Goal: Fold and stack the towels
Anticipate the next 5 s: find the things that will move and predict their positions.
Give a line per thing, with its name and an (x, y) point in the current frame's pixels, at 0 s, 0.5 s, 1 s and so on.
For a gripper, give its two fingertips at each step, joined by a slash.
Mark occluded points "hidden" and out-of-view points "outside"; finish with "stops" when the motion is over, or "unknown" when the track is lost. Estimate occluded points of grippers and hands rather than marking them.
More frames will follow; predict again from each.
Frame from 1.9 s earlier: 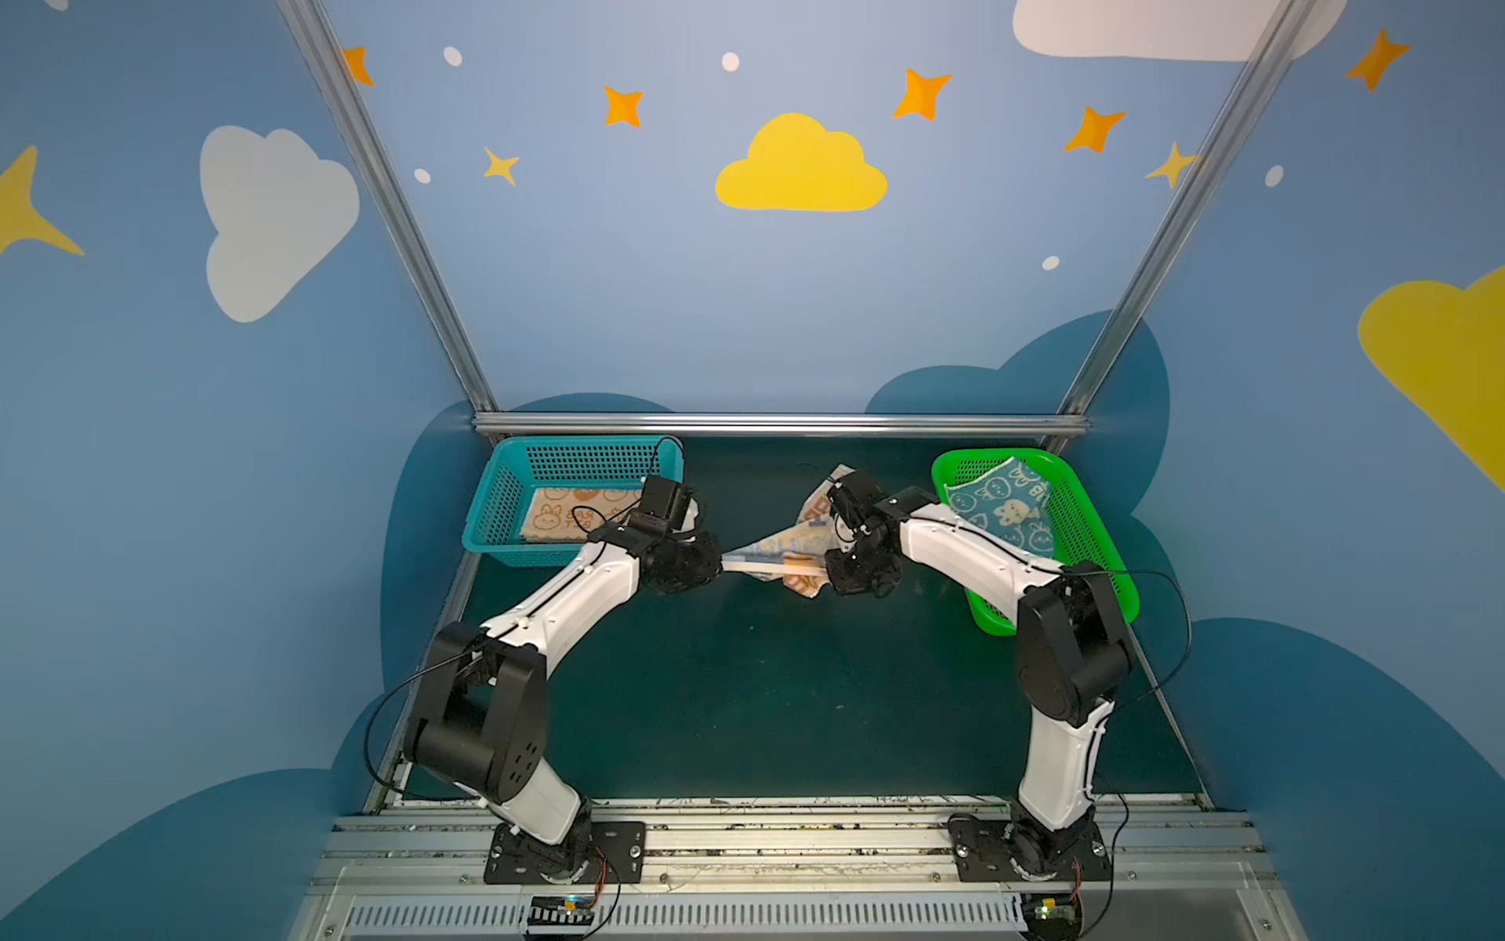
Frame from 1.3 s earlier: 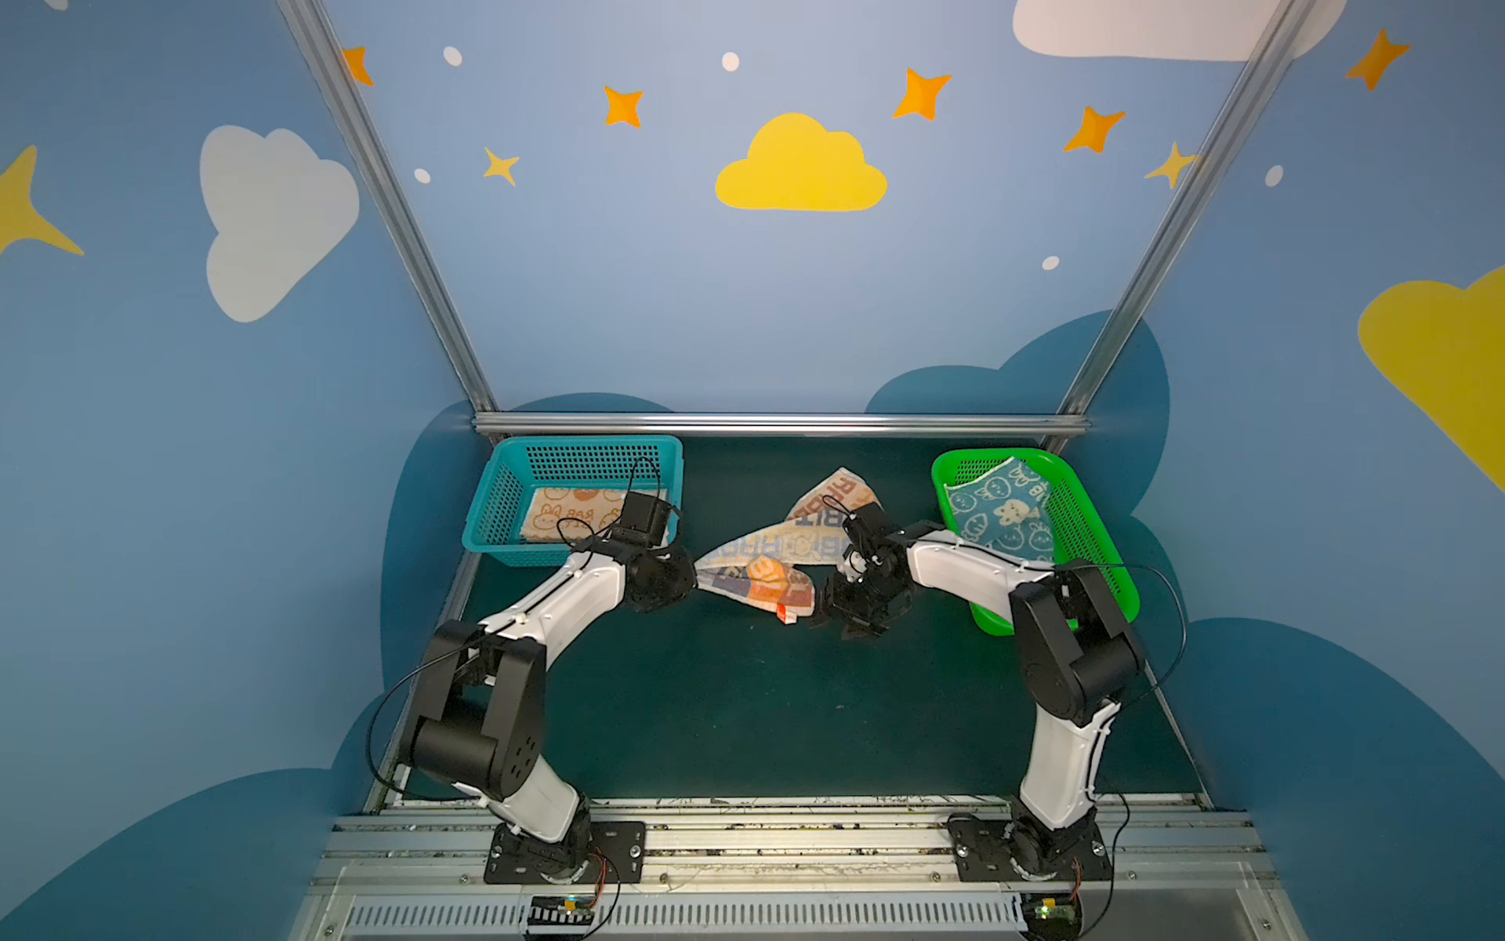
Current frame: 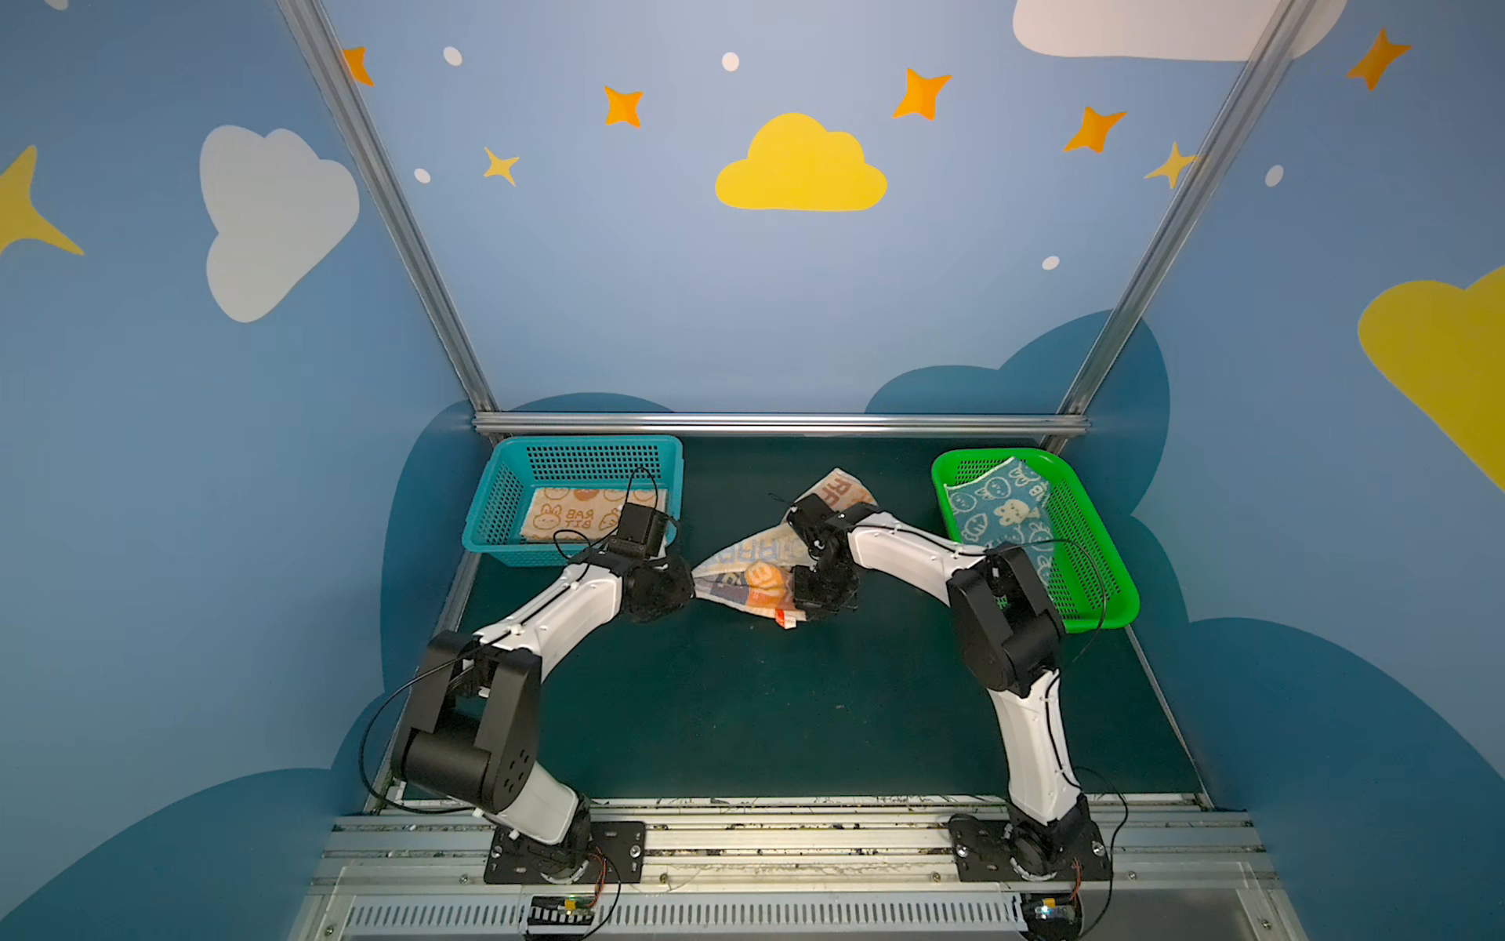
towel with RABBIT lettering: (788, 553) (795, 531) (816, 466) (835, 438) (844, 485) (822, 548) (808, 562) (802, 561) (803, 571) (804, 580) (802, 587)
left gripper: (696, 581)/(696, 588) (706, 540)/(706, 547) (736, 416)/(736, 423) (750, 348)/(750, 355) (753, 400)/(753, 408) (749, 421)/(749, 429) (750, 449)/(749, 455) (752, 485)/(750, 490) (751, 527)/(748, 532) (750, 569)/(746, 574) (746, 589)/(741, 593)
right gripper: (793, 600)/(807, 614) (815, 555)/(821, 562) (884, 412)/(884, 419) (929, 358)/(929, 365) (972, 386)/(972, 395) (925, 410)/(925, 417) (891, 441)/(892, 447) (875, 480)/(877, 485) (876, 535)/(878, 539) (877, 589)/(879, 594) (869, 612)/(871, 616)

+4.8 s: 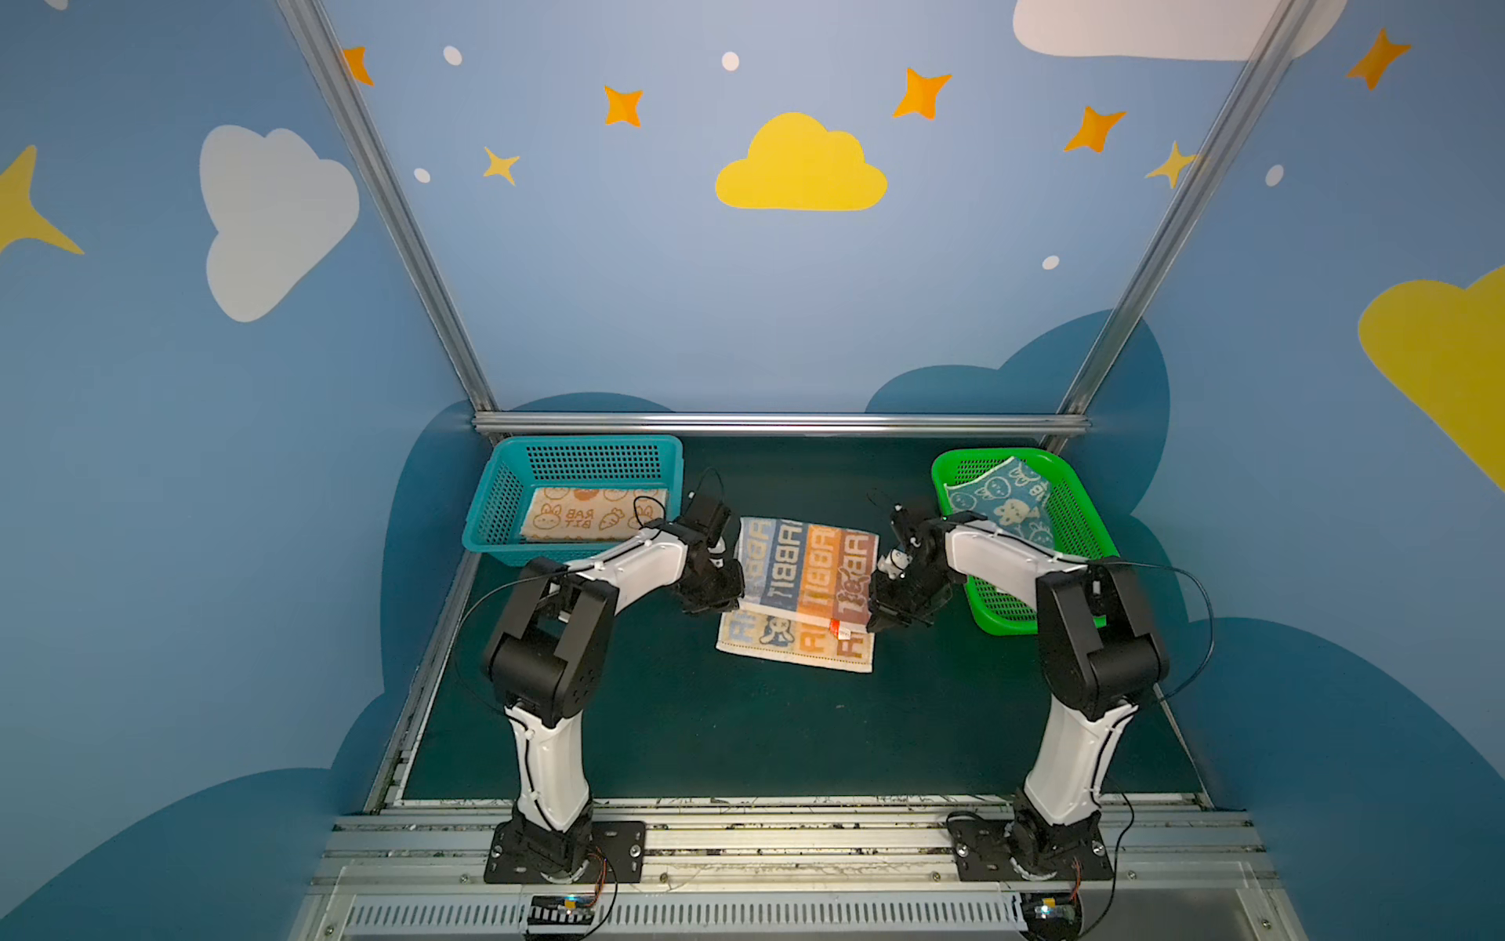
left gripper: (743, 600)/(738, 605) (752, 566)/(747, 571) (751, 575)/(747, 580) (745, 612)/(741, 616) (748, 588)/(743, 593) (745, 605)/(741, 609) (741, 619)/(736, 623) (743, 579)/(738, 584) (738, 616)/(734, 621) (738, 619)/(734, 623) (753, 604)/(735, 615)
right gripper: (868, 623)/(870, 628) (871, 588)/(873, 593) (871, 595)/(873, 600) (868, 630)/(870, 635) (863, 609)/(865, 614) (870, 621)/(872, 626) (861, 633)/(863, 638) (863, 595)/(865, 600) (858, 626)/(861, 630) (854, 630)/(856, 635) (840, 621)/(857, 630)

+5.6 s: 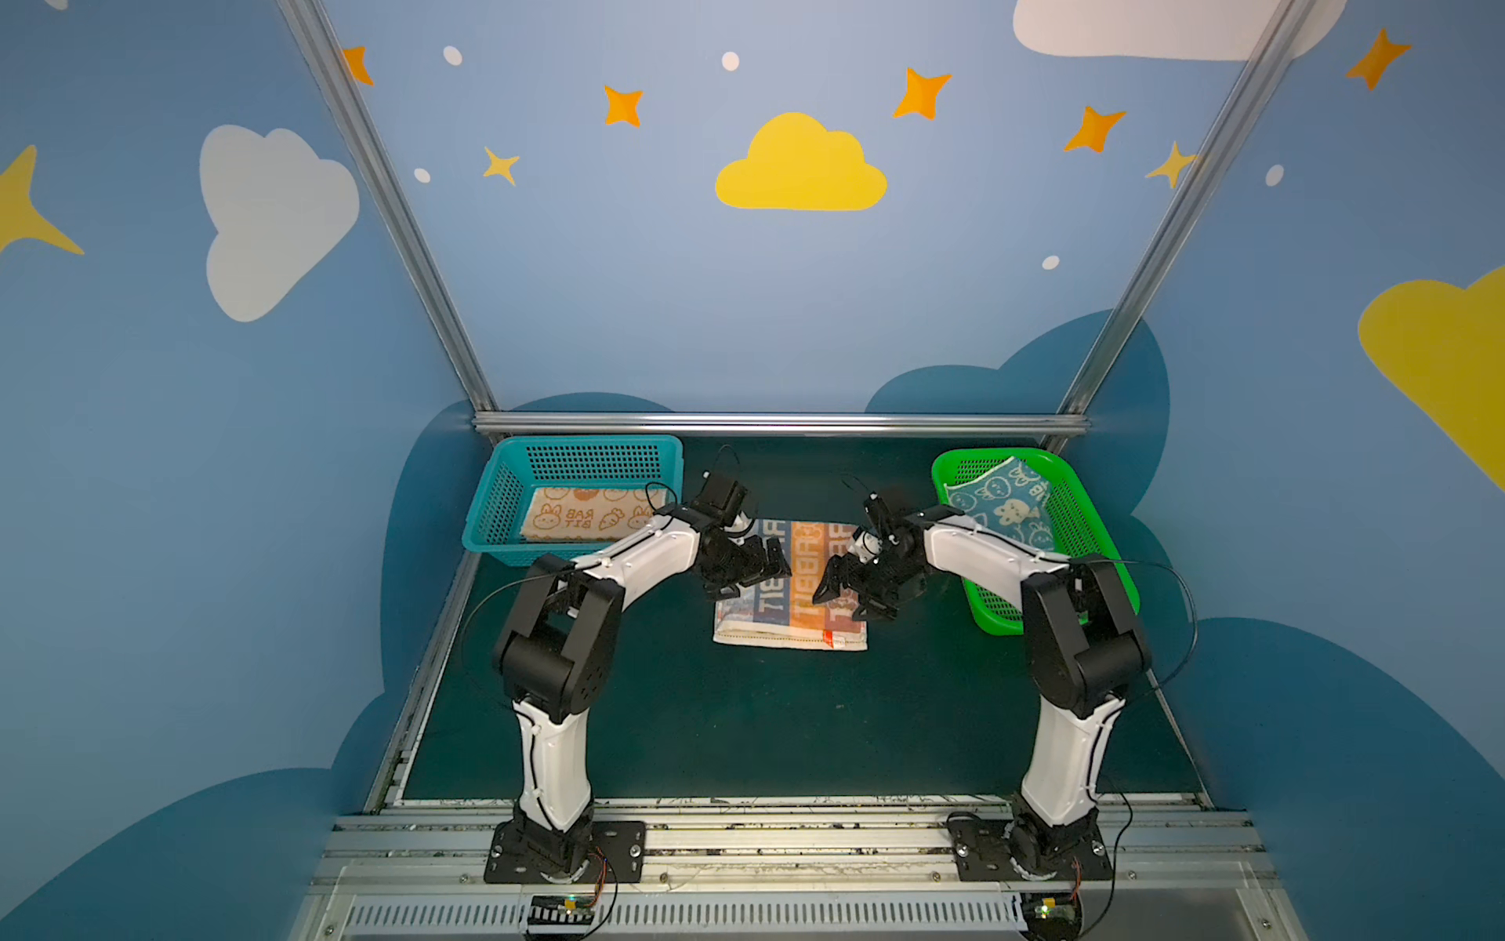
left gripper: (788, 569)/(738, 595) (772, 593)/(721, 621) (760, 595)/(710, 616) (771, 520)/(724, 536) (752, 506)/(708, 527) (761, 516)/(717, 533) (755, 522)/(728, 531) (745, 526)/(735, 530) (741, 523)/(734, 527) (763, 513)/(739, 525) (793, 503)/(746, 525)
right gripper: (814, 600)/(858, 619) (813, 606)/(854, 627) (828, 616)/(872, 635) (854, 510)/(896, 536) (847, 515)/(889, 536) (843, 523)/(880, 540) (851, 527)/(872, 538) (861, 531)/(869, 535) (865, 525)/(871, 530) (851, 512)/(870, 525) (832, 499)/(866, 523)

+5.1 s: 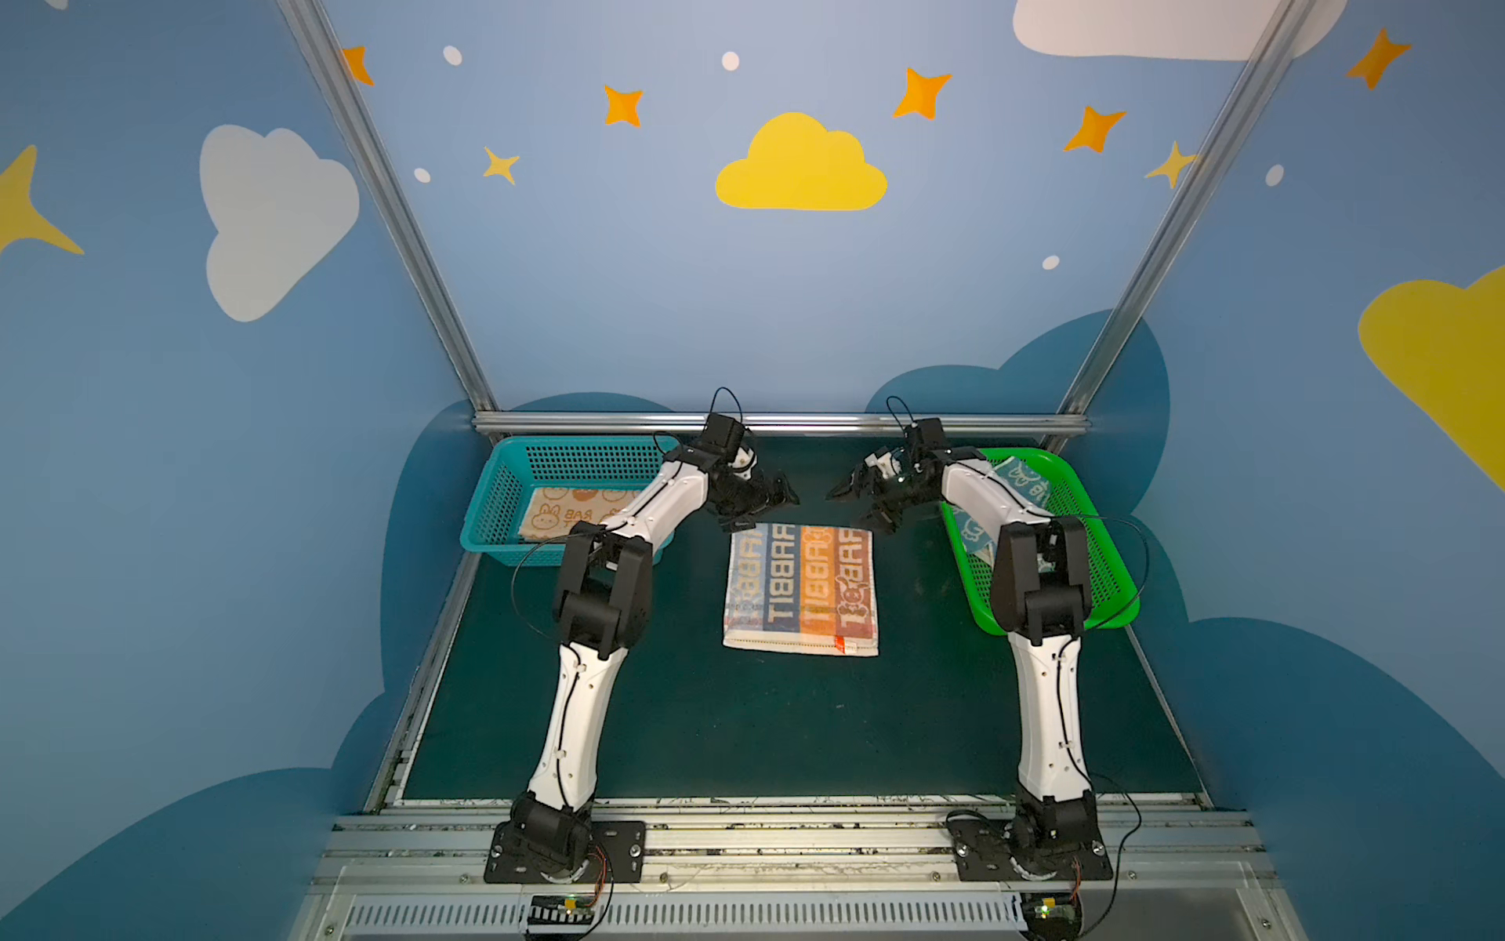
left gripper: (799, 501)/(748, 525) (789, 511)/(739, 535) (785, 511)/(737, 529) (785, 518)/(748, 526) (782, 516)/(754, 522) (774, 511)/(750, 517) (765, 516)/(745, 521) (758, 518)/(745, 522) stops
right gripper: (828, 496)/(865, 522) (836, 503)/(869, 531) (848, 507)/(881, 526) (856, 519)/(878, 527) (861, 527)/(870, 532) (865, 525)/(872, 530) stops

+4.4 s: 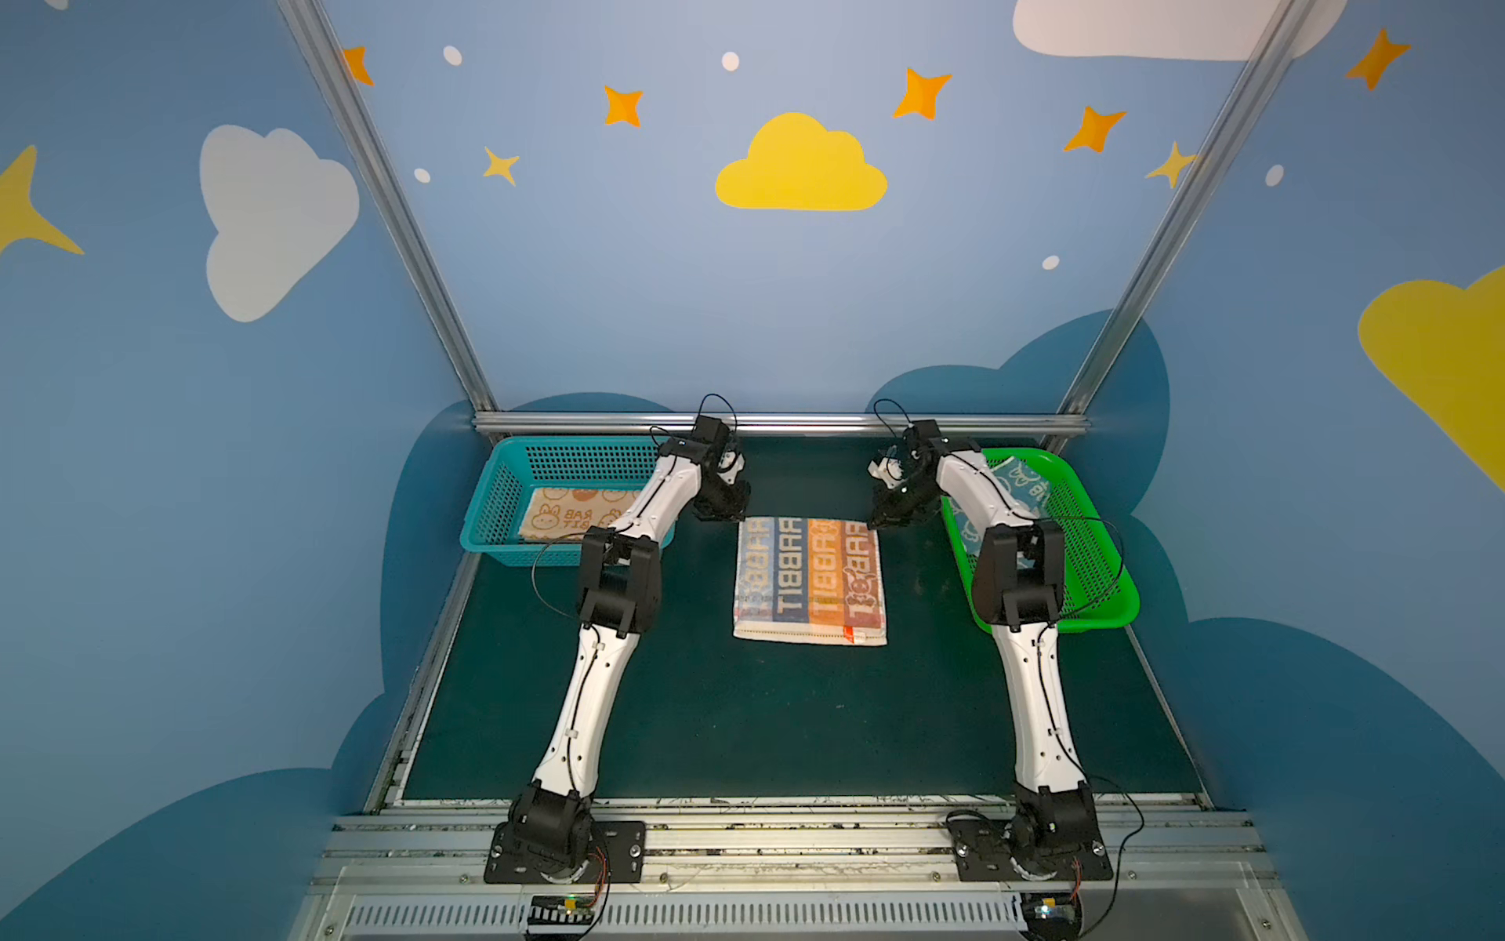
left gripper: (745, 518)/(738, 522) (750, 515)/(743, 520) (745, 506)/(738, 510) (745, 503)/(738, 507) (742, 534)/(736, 539) (737, 564)/(732, 570) (734, 584)/(730, 591) (735, 591)/(730, 598) (740, 600)/(735, 607) (778, 557)/(751, 577) (809, 586)/(760, 612)
right gripper: (868, 522)/(875, 527) (868, 518)/(872, 522) (868, 510)/(872, 515) (876, 512)/(880, 517) (884, 547)/(889, 551) (884, 582)/(889, 587) (878, 605)/(883, 609) (878, 608)/(883, 613) (873, 621)/(880, 626) (852, 593)/(889, 609) (828, 605)/(868, 635)

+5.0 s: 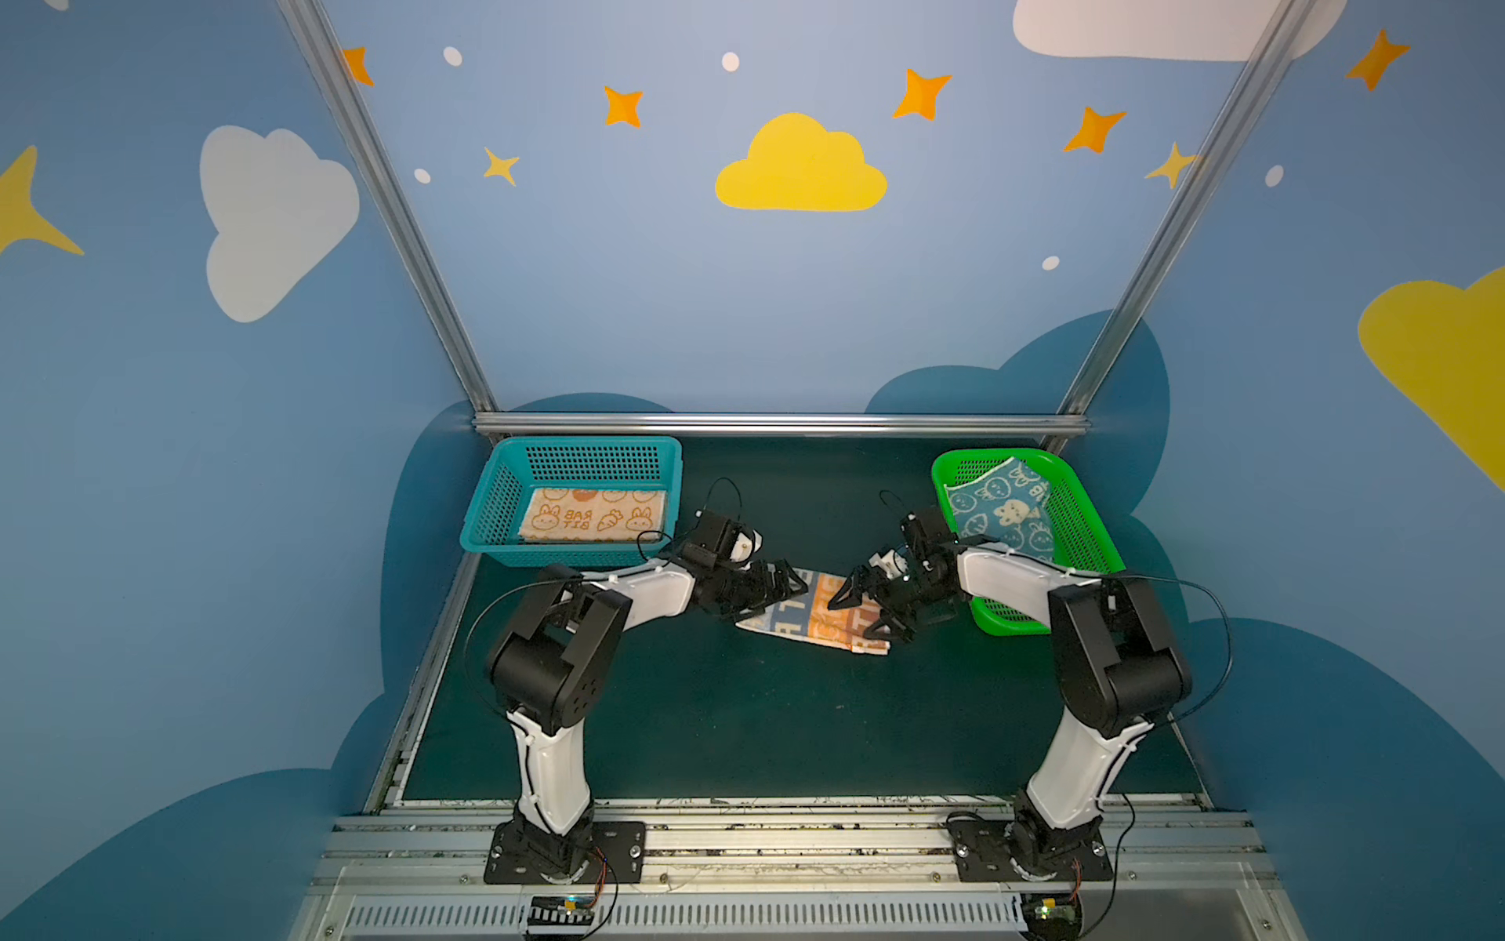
left gripper: (809, 586)/(760, 612) (811, 605)/(757, 633) (807, 606)/(755, 635) (811, 595)/(764, 622) (818, 557)/(777, 581) (804, 574)/(759, 596) (786, 578)/(754, 596) (764, 599)/(742, 620) (771, 616)/(740, 631) (768, 614)/(746, 625) (749, 589)/(739, 597)
right gripper: (828, 605)/(868, 635) (844, 600)/(884, 633) (851, 598)/(891, 630) (847, 590)/(888, 621) (846, 545)/(888, 576) (837, 550)/(876, 583) (849, 552)/(887, 582) (856, 599)/(903, 624) (845, 616)/(893, 637) (838, 614)/(890, 635) (830, 602)/(880, 621)

